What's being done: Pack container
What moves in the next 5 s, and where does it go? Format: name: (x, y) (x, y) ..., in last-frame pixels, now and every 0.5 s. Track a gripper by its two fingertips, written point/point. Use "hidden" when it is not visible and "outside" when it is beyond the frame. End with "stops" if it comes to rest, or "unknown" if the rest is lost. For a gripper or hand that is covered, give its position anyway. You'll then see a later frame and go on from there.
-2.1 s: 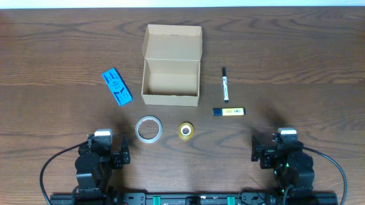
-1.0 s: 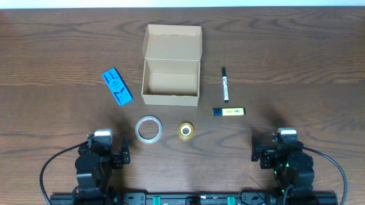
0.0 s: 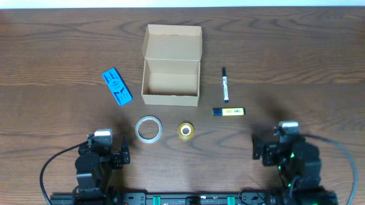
black and white marker: (225, 85) (225, 85) (225, 85) (225, 85) (226, 85) (226, 84) (219, 84) (200, 82) (181, 81) (174, 83) (172, 86)
robot's right gripper: (254, 135)/(283, 133) (248, 100)/(279, 98) (230, 72)/(259, 74) (218, 81)/(244, 82) (218, 87)/(239, 88) (227, 88)/(227, 88) (226, 78)/(226, 78) (188, 61)/(189, 61) (177, 79)/(178, 78) (175, 82)/(177, 78) (171, 82)/(180, 70)

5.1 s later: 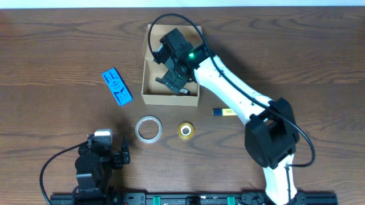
yellow highlighter with dark cap: (229, 112) (229, 112) (229, 112) (229, 112) (229, 112) (229, 112) (226, 116) (220, 101) (199, 75) (177, 78) (175, 79)
robot's right gripper: (168, 84)/(184, 65) (200, 89)/(223, 67) (220, 122)/(239, 103) (220, 120)/(239, 102) (222, 121)/(239, 106) (223, 120)/(238, 107) (228, 120)/(231, 118) (221, 106)/(225, 104) (191, 70)/(194, 67) (177, 85)/(179, 81) (172, 84)/(178, 74)

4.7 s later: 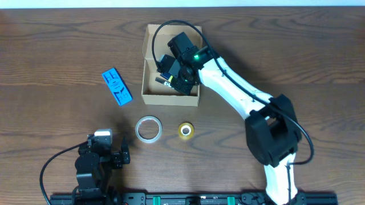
black and white marker: (172, 86) (170, 89) (169, 90) (169, 90) (169, 90) (169, 90) (169, 90) (169, 90) (169, 90) (169, 90) (167, 94)
small yellow tape roll: (186, 130) (186, 130) (186, 130) (186, 130) (186, 130) (186, 130) (186, 130) hidden (182, 81) hidden (176, 84)
robot's right gripper: (177, 85)/(179, 82) (171, 86)/(179, 71) (175, 78)/(192, 58) (195, 115)/(217, 104) (191, 131)/(215, 130) (187, 128)/(207, 132) (193, 132)/(201, 134) (200, 134)/(202, 134) (187, 87)/(189, 87) (175, 72)/(176, 72) (177, 82)/(181, 76)

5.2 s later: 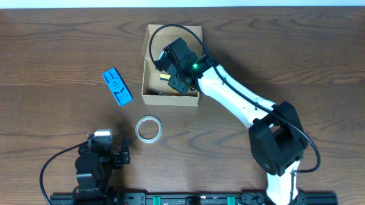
robot's left gripper: (96, 138)/(124, 138) (96, 138)/(124, 138) (95, 138)/(124, 138) (96, 138)/(124, 138) (92, 139)/(121, 136) (89, 104)/(118, 97) (98, 84)/(123, 73) (94, 78)/(117, 64) (102, 91)/(124, 78) (105, 95)/(126, 83) (104, 92)/(126, 80)
robot's right gripper: (175, 81)/(180, 73) (174, 77)/(195, 56) (210, 108)/(237, 90) (231, 139)/(259, 128) stops

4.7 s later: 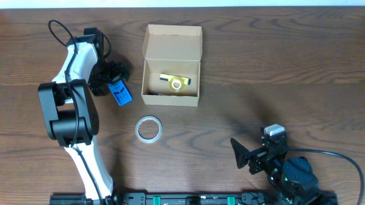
blue whiteboard eraser: (117, 87) (117, 87) (117, 88) (123, 77) (130, 64) (153, 64) (169, 68) (170, 75) (172, 86) stops
robot's left gripper: (105, 93)/(126, 81) (104, 91)/(125, 79) (107, 94)/(124, 83) (111, 93)/(121, 88) (113, 64)/(125, 62) (158, 65)/(168, 72) (165, 62)/(174, 70) (166, 73)/(174, 81) (162, 68)/(179, 85) (155, 55)/(176, 71) (112, 54)/(143, 61)

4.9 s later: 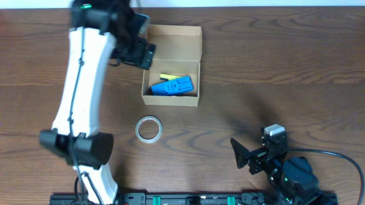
large clear tape roll: (149, 129) (149, 129) (149, 129) (149, 129) (149, 129) (148, 128) (147, 129) (147, 116) (151, 82) (163, 70) (178, 82)
robot's left gripper: (118, 55)/(147, 63) (103, 89)/(136, 92) (123, 132)/(147, 119) (128, 139)/(147, 121) (124, 144)/(144, 126) (133, 140)/(144, 131) (139, 137)/(140, 136) (136, 132)/(137, 132) (136, 77)/(137, 77) (148, 74)/(148, 74) (167, 80)/(168, 80)

